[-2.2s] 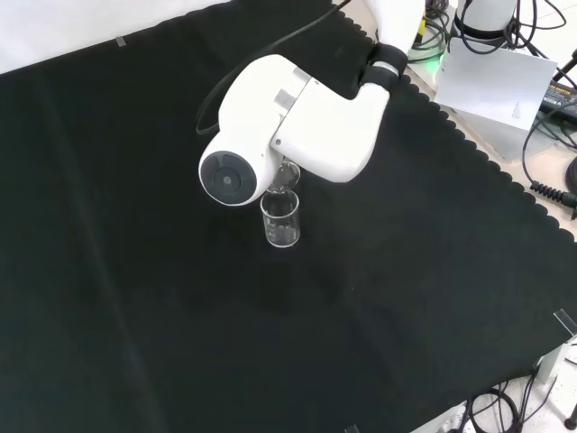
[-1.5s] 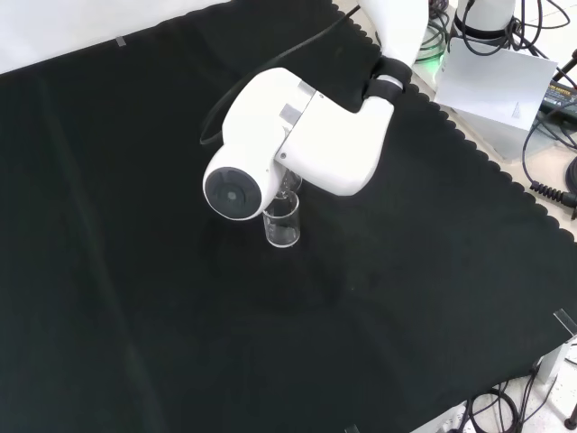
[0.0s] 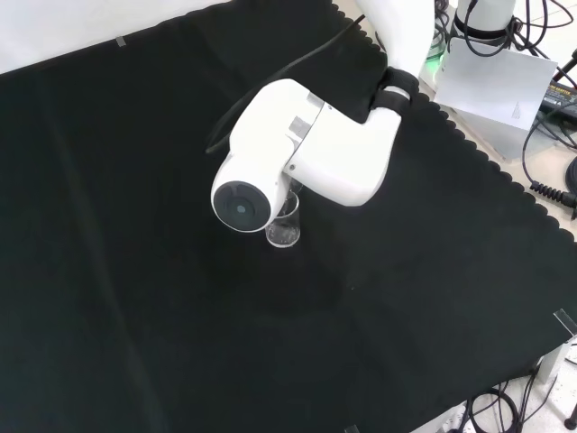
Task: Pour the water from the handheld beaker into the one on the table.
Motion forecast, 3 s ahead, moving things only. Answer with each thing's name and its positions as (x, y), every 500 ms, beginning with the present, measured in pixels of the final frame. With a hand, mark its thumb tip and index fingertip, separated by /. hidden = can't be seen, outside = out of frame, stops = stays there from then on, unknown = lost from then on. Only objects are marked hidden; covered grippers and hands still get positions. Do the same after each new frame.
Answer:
clear glass beaker: (281, 169) (282, 168) (281, 165) (281, 166) (279, 165) (275, 161) (269, 155)
white five-fingered robot hand: (309, 164)/(259, 183) (310, 163)/(259, 182) (310, 162)/(259, 182) (310, 164)/(258, 186) (309, 164)/(256, 186) (306, 161)/(253, 183) (300, 157)/(247, 177)

